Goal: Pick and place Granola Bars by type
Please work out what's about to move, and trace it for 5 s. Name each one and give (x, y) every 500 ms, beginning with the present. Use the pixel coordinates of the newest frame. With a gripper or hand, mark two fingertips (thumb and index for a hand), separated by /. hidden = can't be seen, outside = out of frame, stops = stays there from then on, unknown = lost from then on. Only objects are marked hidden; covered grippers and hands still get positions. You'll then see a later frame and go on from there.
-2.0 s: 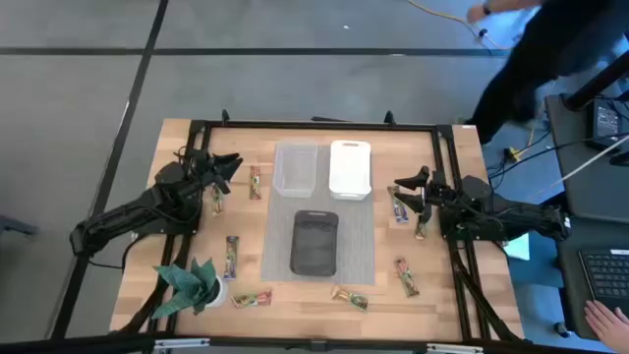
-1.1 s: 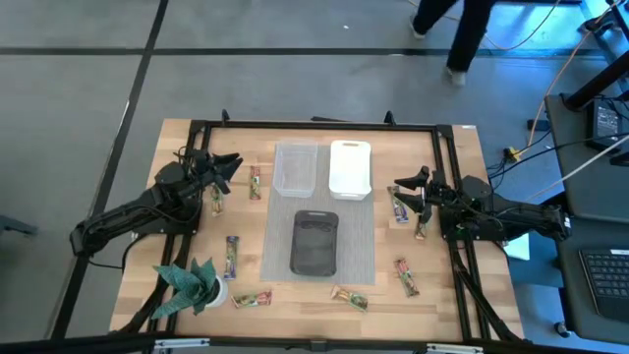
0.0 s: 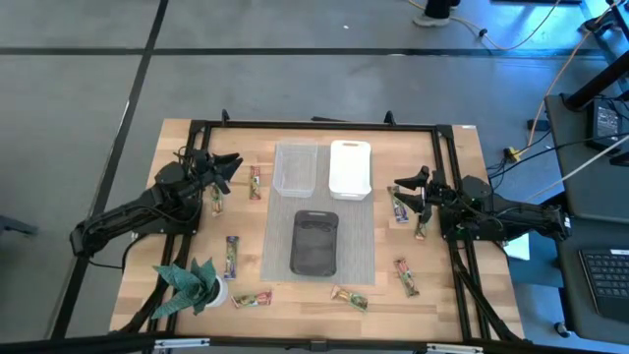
purple granola bar: (398, 205) (398, 205) (398, 205) (398, 205) (398, 205) (398, 205) (398, 205) (397, 201) (395, 191) (392, 182) (381, 177)
robot's right gripper: (394, 194)/(394, 182) (394, 194)/(394, 182) (394, 189)/(396, 178) (399, 172)/(407, 165) (388, 196)/(400, 192) (391, 203)/(405, 198) (391, 206)/(405, 201) (393, 208)/(402, 204) (397, 208)/(403, 205) (387, 190)/(394, 187) (360, 148)/(366, 145)

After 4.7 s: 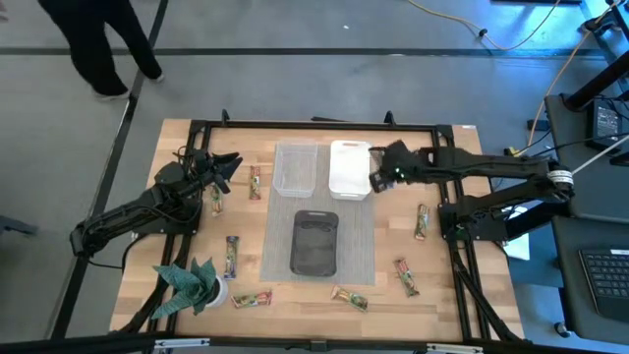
purple granola bar: (391, 178) (375, 176) (358, 173) (350, 174) (350, 174) (348, 174) stops
hand on the left: outside outside outside outside (43, 13)/(39, 19) (32, 22)/(24, 27) (44, 36)/(37, 41) (97, 27)/(94, 32) (146, 3)/(143, 10) outside outside
robot's right gripper: (377, 170)/(384, 167) (353, 150)/(360, 147) (346, 165)/(352, 161) (345, 172)/(351, 169) (345, 173)/(351, 170) (344, 173)/(352, 169) (340, 171)/(352, 165) (320, 161)/(331, 153) (328, 171)/(336, 158) (356, 167)/(365, 157) (362, 169)/(370, 158)

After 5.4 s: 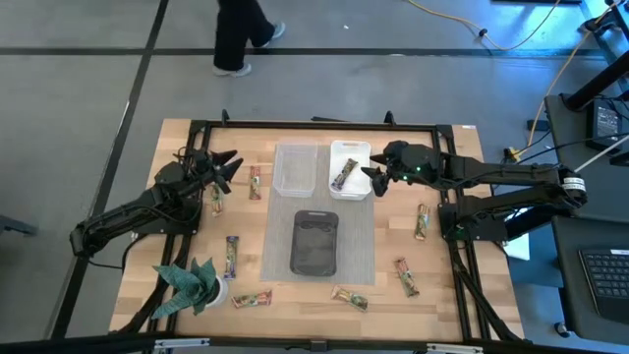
red granola bar: (255, 183) (255, 183) (255, 183) (255, 183) (255, 183) (255, 183) (255, 183) (255, 183) (254, 177) (253, 172) (267, 171)
robot's left gripper: (238, 152)/(243, 160) (238, 151)/(243, 159) (234, 155)/(244, 161) (246, 152)/(257, 158) (247, 168)/(260, 172) (250, 178)/(263, 182) (249, 183)/(262, 188) (251, 184)/(260, 187) (252, 184)/(259, 186) (256, 171)/(263, 173) (285, 149)/(290, 153)

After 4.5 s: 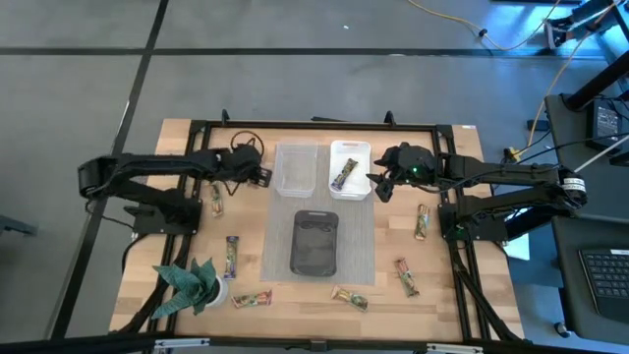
red granola bar: (253, 172) (267, 171) (282, 171) (294, 170) stops
robot's left gripper: (256, 171)/(263, 173) (285, 149)/(290, 153) (293, 163)/(298, 166) (295, 167)/(300, 170) (294, 165)/(301, 170) (273, 153)/(282, 158) (228, 167)/(239, 169) (216, 186)/(227, 187) (214, 189)/(229, 190) (212, 186)/(227, 186) (210, 185)/(225, 185)

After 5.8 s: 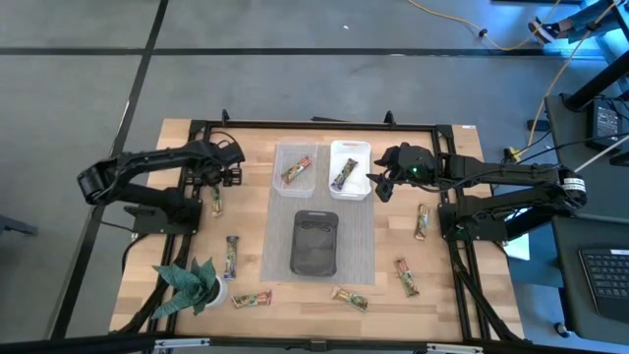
tan and green granola bar: (216, 199) (216, 199) (217, 199) (218, 201) (220, 203) (224, 203) (227, 202) (239, 195) (280, 202) (309, 232) (313, 243)
robot's left gripper: (208, 184)/(223, 184) (210, 189)/(225, 189) (210, 192)/(225, 192) (218, 196)/(232, 196) (224, 196)/(236, 199) (225, 195)/(234, 198) (228, 193)/(235, 195) (243, 186)/(249, 188) (290, 191)/(293, 195) (318, 218)/(322, 224) (320, 232)/(325, 238)

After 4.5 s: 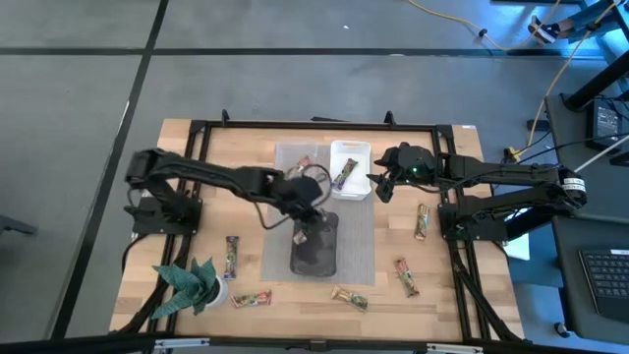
tan and green granola bar: (309, 232) (313, 243) (313, 243) (318, 241) stops
robot's left gripper: (318, 218)/(322, 224) (320, 232)/(325, 238) (322, 230)/(326, 236) (321, 230)/(327, 238) (323, 209)/(326, 220) (301, 189)/(303, 202) (278, 179)/(281, 190) (277, 171)/(281, 181) stops
robot's right gripper: (367, 176)/(375, 164) (369, 178)/(376, 165) (371, 179)/(378, 166) (370, 177)/(378, 167) (394, 171)/(407, 164) (410, 196)/(425, 195) (406, 204)/(421, 205) (412, 217)/(427, 217) (414, 219)/(430, 222) stops

